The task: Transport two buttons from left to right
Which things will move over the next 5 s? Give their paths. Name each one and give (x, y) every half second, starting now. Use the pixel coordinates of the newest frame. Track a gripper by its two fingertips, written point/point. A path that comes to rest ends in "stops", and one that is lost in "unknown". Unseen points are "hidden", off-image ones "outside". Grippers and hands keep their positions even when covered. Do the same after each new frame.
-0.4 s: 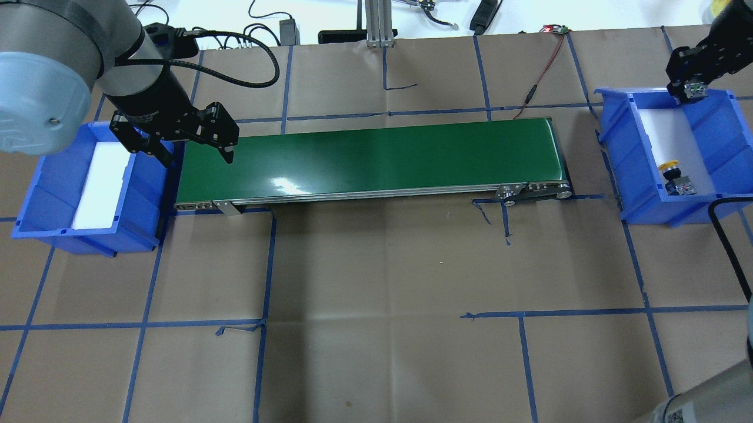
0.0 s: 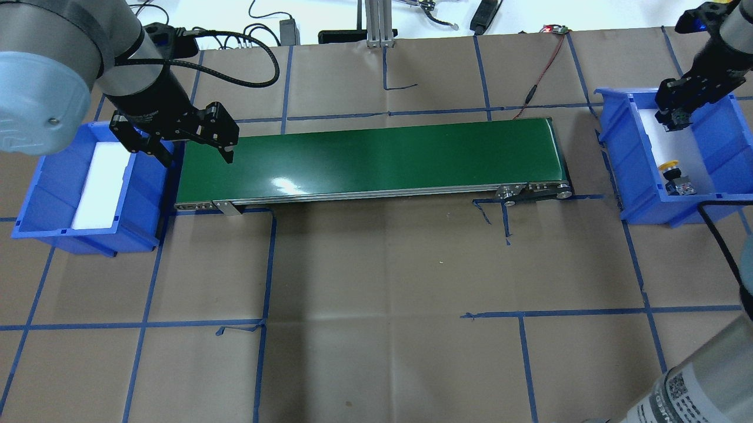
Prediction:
red-capped push button: (672, 116) (668, 123) (664, 129) (661, 135) stops
robot's right gripper: (660, 119)/(680, 116) (654, 130)/(672, 127) (652, 142)/(671, 139) (647, 134)/(686, 128) (673, 100)/(721, 94) (659, 75)/(722, 77) (561, 81)/(629, 86) (505, 134)/(570, 135) stops

